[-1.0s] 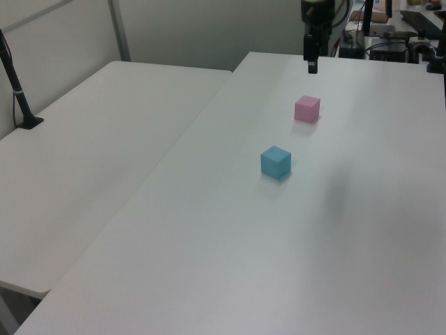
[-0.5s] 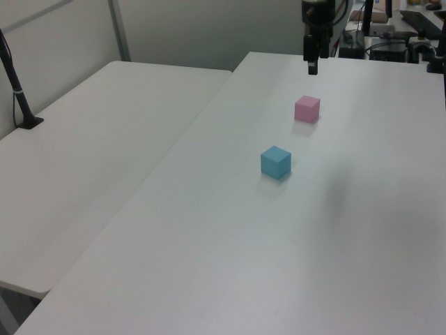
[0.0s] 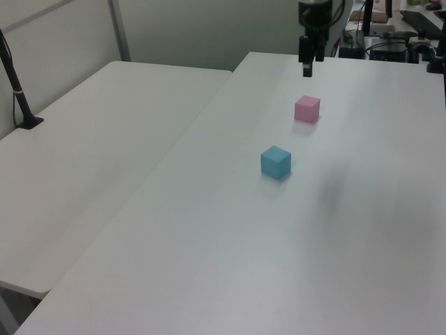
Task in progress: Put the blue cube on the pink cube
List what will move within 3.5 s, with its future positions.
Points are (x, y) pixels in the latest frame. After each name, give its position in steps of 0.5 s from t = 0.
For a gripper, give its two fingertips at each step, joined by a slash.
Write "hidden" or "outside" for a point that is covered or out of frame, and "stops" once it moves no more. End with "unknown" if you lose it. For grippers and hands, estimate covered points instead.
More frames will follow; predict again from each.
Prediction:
blue cube: (276, 162) (276, 162) (276, 162) (277, 162) (277, 146) (302, 96) (310, 92) (310, 94)
gripper: (318, 64)/(307, 78) (297, 104)/(279, 117) (288, 145)/(269, 160) (289, 147)/(272, 163) (283, 142)/(274, 152) (308, 91)/(301, 100) (317, 85)/(309, 94) (317, 72)/(305, 86)

